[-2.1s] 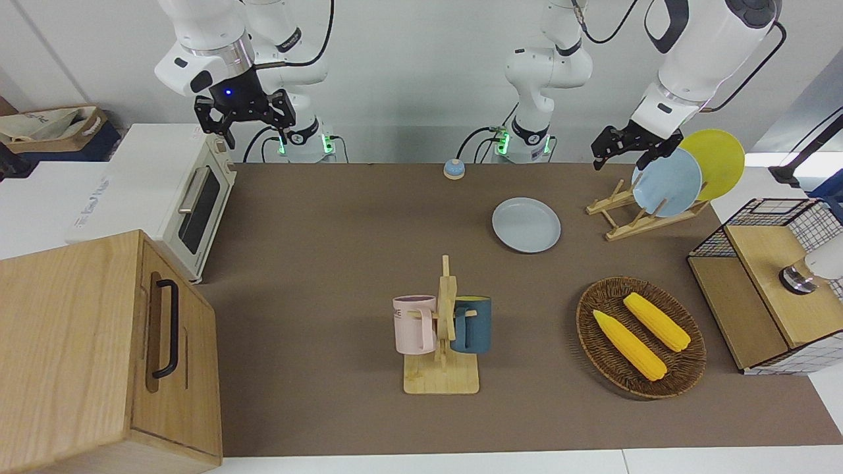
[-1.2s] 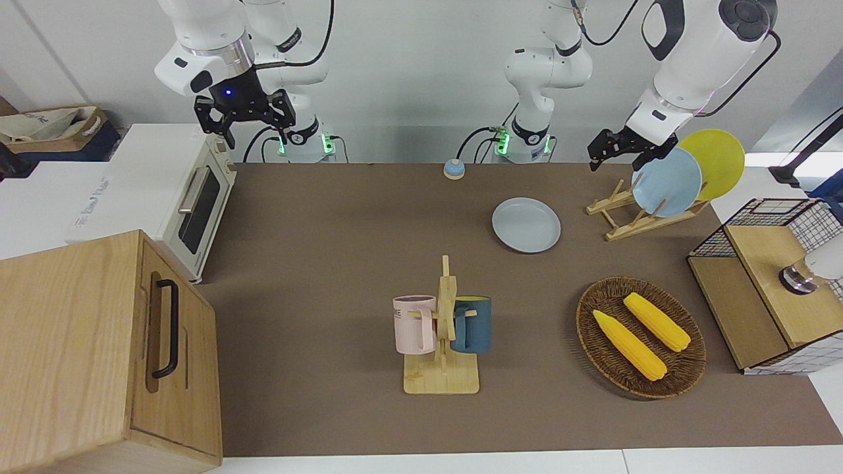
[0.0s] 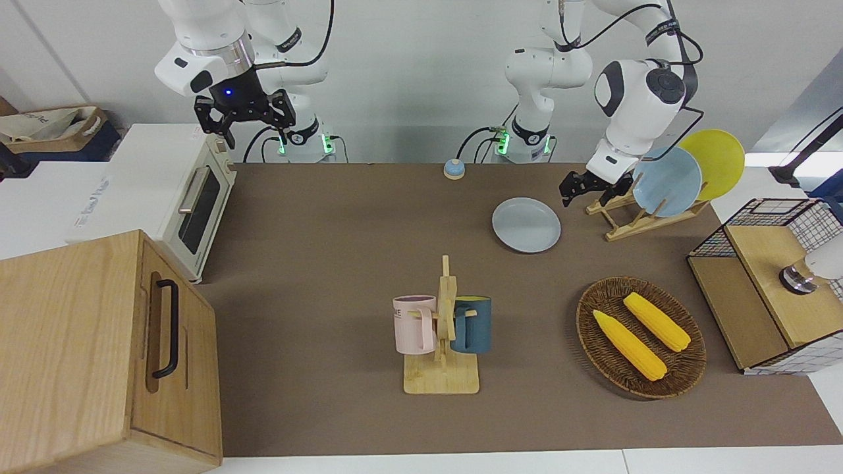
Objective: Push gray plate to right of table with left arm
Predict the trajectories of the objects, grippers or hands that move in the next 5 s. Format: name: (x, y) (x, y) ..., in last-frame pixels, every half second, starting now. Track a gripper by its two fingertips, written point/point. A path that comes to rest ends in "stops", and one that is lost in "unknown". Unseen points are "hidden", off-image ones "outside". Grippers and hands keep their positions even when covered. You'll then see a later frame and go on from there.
gray plate: (527, 225) (527, 225) (527, 225) (527, 225) (527, 225) (524, 228) (520, 237) (520, 237) (506, 237) (479, 238) (464, 236)
robot's left gripper: (566, 205)/(600, 204) (553, 217)/(585, 215) (545, 222)/(576, 219) (543, 225)/(573, 223) (541, 232)/(568, 230) (544, 235)/(560, 233) (550, 235)/(552, 235) (546, 235)/(547, 234) (526, 233)/(527, 233) (504, 229)/(505, 229) (488, 224)/(489, 224)

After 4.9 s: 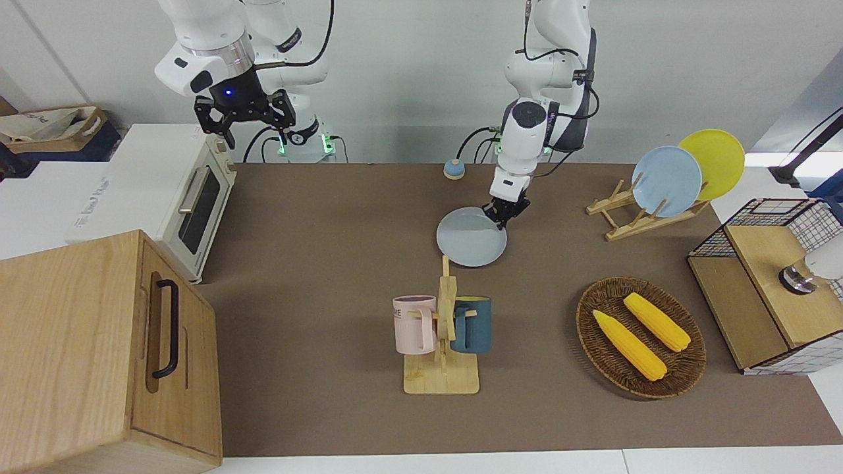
gray plate: (472, 237) (442, 232) (419, 231) (406, 230) (391, 230) (377, 232) (367, 233) (364, 233) stops
robot's left gripper: (492, 225)/(494, 225) (470, 223)/(471, 222) (447, 221)/(448, 221) (433, 220)/(434, 220) (416, 219)/(417, 219) (402, 221)/(403, 221) (396, 222)/(397, 222) (390, 222)/(391, 222) (386, 225)/(397, 221) (379, 227)/(406, 214) (388, 229)/(416, 215)

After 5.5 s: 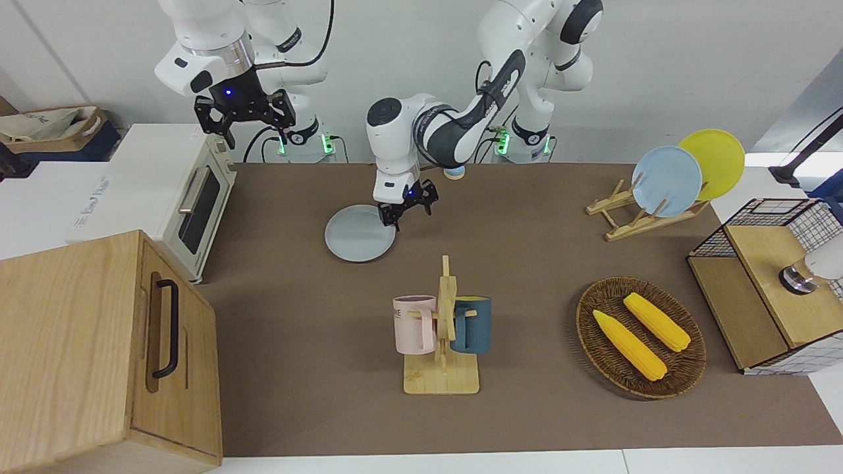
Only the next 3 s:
robot's left gripper: (408, 222)/(438, 207) (461, 207)/(496, 192) (539, 193)/(579, 183) (609, 185)/(649, 177) (608, 181)/(648, 173) (608, 172)/(646, 165) (607, 172)/(646, 165)

